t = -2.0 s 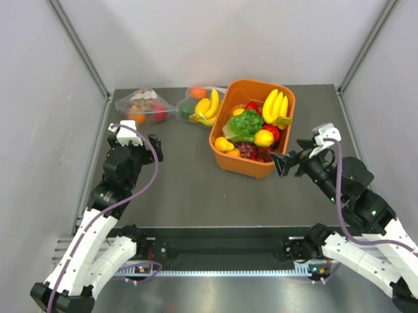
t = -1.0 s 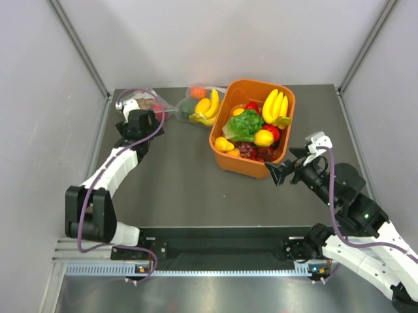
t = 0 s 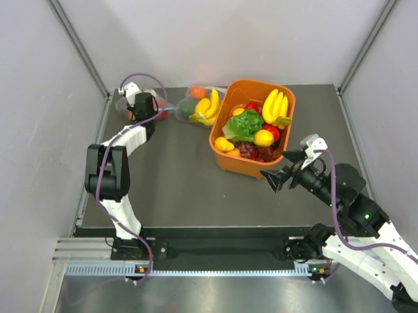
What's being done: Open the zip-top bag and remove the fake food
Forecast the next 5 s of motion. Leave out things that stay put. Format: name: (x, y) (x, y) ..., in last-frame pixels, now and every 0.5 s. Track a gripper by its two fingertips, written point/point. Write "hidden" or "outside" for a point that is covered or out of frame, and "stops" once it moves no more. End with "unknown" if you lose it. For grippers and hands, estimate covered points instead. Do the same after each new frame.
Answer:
clear zip-top bag with blue seal: (144, 108) (149, 118) (154, 129) (160, 142) (167, 159) (173, 176) (170, 184) (178, 184) (191, 198) (198, 201) (204, 192)
red fake apple: (159, 112) (163, 119) (169, 129) (173, 136) hidden hidden (194, 188) (198, 185) (209, 202) (214, 202) (221, 193)
bunch of small tan fruit: hidden hidden hidden hidden hidden (170, 175) (173, 180) (180, 181) (188, 196) (194, 198) (200, 187)
fake orange: (137, 116) (142, 126) (149, 138) (156, 151) (166, 168) (175, 185) (173, 194) (182, 193) (189, 211) (196, 213) (202, 204)
robot's left gripper: (142, 112)/(147, 109) (137, 111)/(137, 111) (124, 108)/(124, 108) (150, 133)/(150, 133) (164, 150)/(164, 150) (166, 159)/(166, 159) (168, 165)/(168, 165) (169, 166)/(169, 166) (159, 162)/(174, 174) (166, 165)/(178, 180) (159, 139)/(175, 149)
robot's right gripper: (260, 169)/(280, 152) (259, 170)/(279, 153) (247, 179)/(262, 158) (211, 206)/(222, 181) (196, 185)/(211, 159) (183, 187)/(194, 160) (185, 186)/(195, 161) (191, 178)/(191, 176) (196, 192)/(196, 192) (202, 192)/(202, 192) (211, 182)/(211, 181)

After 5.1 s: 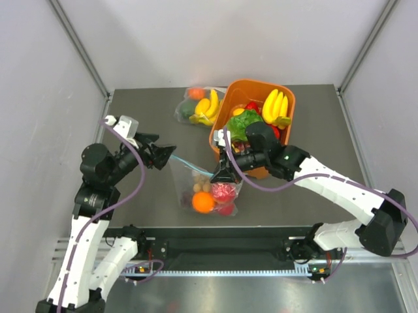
clear zip-top bag with blue seal: (205, 190) (207, 192) (211, 195) (216, 199) (203, 189) (203, 192) (204, 198) (205, 199) (207, 201) stops
red fake apple: (223, 192) (222, 194) (225, 195) (227, 197) (213, 180) (212, 186) (213, 191) (216, 191) (220, 193) (223, 193) (224, 194)
bunch of small tan fruit: (202, 185) (201, 188) (204, 191) (206, 194) (194, 189) (193, 192) (195, 196) (198, 198) (204, 202) (206, 202) (208, 202)
fake orange: (203, 202) (203, 204) (206, 206) (209, 209) (201, 199) (199, 203) (200, 208) (204, 209) (212, 212) (216, 212) (218, 212)
robot's left gripper: (159, 135)/(176, 144) (176, 138)/(193, 154) (198, 161)/(207, 181) (208, 179)/(210, 183) (194, 178)/(194, 178) (194, 182)/(194, 182) (196, 186)/(196, 186) (198, 189)/(198, 189) (204, 164)/(213, 185) (218, 164)/(226, 184) (222, 162)/(231, 180)
robot's right gripper: (210, 181)/(210, 181) (209, 185)/(209, 185) (211, 186)/(211, 186) (212, 188)/(212, 188) (226, 185)/(230, 162) (226, 182)/(234, 161) (227, 179)/(233, 160) (225, 177)/(225, 177) stops

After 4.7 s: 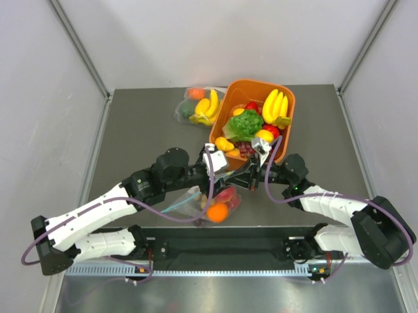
clear zip-top bag with blue seal: (209, 203) (209, 203) (209, 203) (209, 204) (211, 207) (212, 208) (212, 209) (212, 209) (212, 207) (213, 205) (223, 198)
red fake apple: (223, 194) (224, 194) (224, 194) (225, 194) (226, 197) (226, 199) (225, 200) (225, 200) (226, 199) (228, 198) (237, 191)
bunch of small tan fruit: (207, 202) (208, 202) (209, 203) (209, 203) (210, 206) (210, 208) (210, 208) (210, 207) (211, 206) (212, 204) (219, 197)
fake orange: (217, 212) (218, 213) (218, 213) (219, 214) (219, 216) (219, 218) (218, 218) (218, 218) (218, 217) (219, 217) (227, 210)
robot's left gripper: (223, 164)/(231, 184) (223, 161)/(231, 178) (230, 170)/(230, 172) (230, 172)/(231, 174) (226, 179)/(226, 181) (227, 183)/(228, 185) (224, 176)/(228, 189) (222, 177)/(225, 187) (224, 182)/(225, 184) (223, 180)/(224, 182) (220, 181)/(220, 183)
robot's right gripper: (224, 179)/(224, 179) (224, 181)/(224, 181) (224, 182)/(224, 181) (227, 179)/(228, 179) (228, 187)/(229, 176) (224, 190)/(224, 178) (221, 188)/(221, 188) (221, 188)/(221, 188) (221, 188)/(221, 188) (227, 185)/(227, 185) (243, 173)/(243, 172)

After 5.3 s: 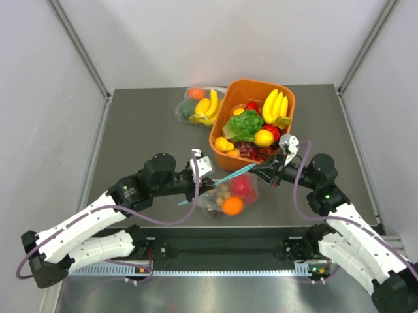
clear zip-top bag with blue seal: (228, 194) (231, 195) (234, 195) (236, 199) (236, 199) (237, 200) (238, 204) (238, 204) (238, 205) (235, 204) (230, 203)
red fake apple: (240, 186) (244, 185) (246, 188) (247, 195) (248, 197) (249, 199) (249, 201) (250, 202) (250, 203) (246, 198) (239, 195)
bunch of small tan fruit: (223, 194) (224, 195) (225, 195) (225, 198) (226, 199) (229, 198) (232, 197) (233, 199) (232, 201) (229, 200) (221, 198)
fake orange: (233, 205) (235, 206) (235, 206) (233, 214) (235, 215) (235, 216) (237, 220) (237, 220) (237, 220) (235, 217) (231, 215)
robot's left gripper: (214, 185)/(215, 186) (205, 190)/(206, 192) (196, 193)/(197, 194) (209, 200)/(209, 202) (211, 197)/(212, 199) (213, 199)/(214, 201) (220, 202)/(222, 207) (234, 171)/(245, 192) (247, 183)/(250, 188) (232, 179)/(232, 179) (219, 178)/(219, 178)
robot's right gripper: (249, 168)/(249, 168) (259, 165)/(259, 165) (264, 164)/(264, 164) (269, 167)/(275, 165) (276, 176)/(284, 174) (269, 188)/(277, 186) (267, 190)/(267, 190) (268, 190)/(268, 190) (268, 191)/(268, 191) (265, 185)/(265, 185) (253, 186)/(263, 183)

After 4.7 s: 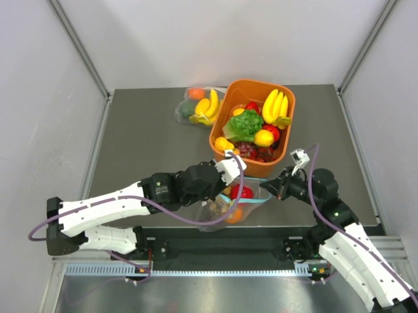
clear zip-top bag with blue seal: (231, 203) (229, 202) (225, 203) (222, 204) (222, 206) (221, 207) (223, 207) (225, 206) stops
red fake apple: (241, 194) (238, 195) (237, 196) (236, 196) (238, 195) (240, 196) (246, 196) (260, 193) (260, 144) (259, 102) (256, 98)
fake orange: (233, 214) (230, 215) (229, 216) (229, 215) (231, 214) (229, 217) (228, 220) stops
green fake lettuce: (244, 126) (244, 126) (244, 126) (244, 126) (244, 126) (244, 126) (244, 126) (244, 126) (244, 126) (242, 123) (238, 116)
robot's left gripper: (225, 178)/(225, 178) (218, 180)/(218, 180) (220, 182)/(220, 182) (220, 184)/(220, 184) (221, 187)/(221, 187) stops
robot's right gripper: (261, 183)/(261, 183) (259, 179)/(272, 174) (233, 191)/(243, 181) (221, 191)/(236, 181) (228, 191)/(245, 183) (227, 197)/(244, 190) (239, 192)/(252, 187) (255, 190)/(268, 186) (265, 140)/(282, 138) (253, 97)/(268, 96) (243, 90)/(265, 88)

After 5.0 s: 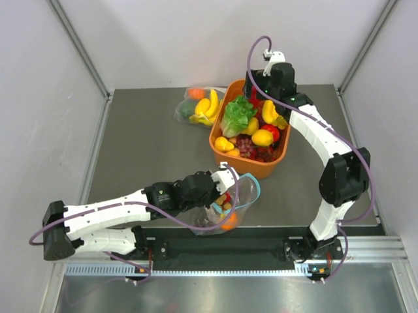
clear zip-top bag with blue seal: (227, 205) (227, 205) (226, 205) (222, 207) (218, 208) (215, 209) (216, 209) (220, 207) (222, 206) (222, 206) (220, 203)
red fake apple: (255, 98) (253, 103) (255, 107) stops
bunch of small tan fruit: (224, 202) (224, 202) (223, 201) (222, 201) (221, 201) (219, 203) (224, 201) (233, 196) (237, 193) (239, 189) (237, 179)
fake orange: (228, 220) (228, 220) (227, 220) (227, 219) (227, 219) (223, 222) (222, 221) (224, 219) (225, 218) (226, 216) (224, 212)
robot's left gripper: (220, 189)/(220, 189) (220, 189)/(220, 189) (219, 188)/(219, 188) (218, 185)/(218, 185) (217, 185)/(217, 185) (215, 187)/(215, 187) (215, 186)/(215, 186) (214, 184)/(214, 184) (212, 181)/(212, 181) (216, 185)/(217, 186) (218, 188)/(219, 190)
robot's right gripper: (243, 90)/(265, 88) (257, 85)/(282, 81) (246, 150)/(266, 139) (227, 189)/(242, 177) (216, 202)/(230, 191) (204, 211)/(217, 201) (218, 204)/(219, 203) (241, 195)/(243, 194) (249, 194)/(250, 193) (247, 187)/(248, 186) (241, 163)/(243, 163)

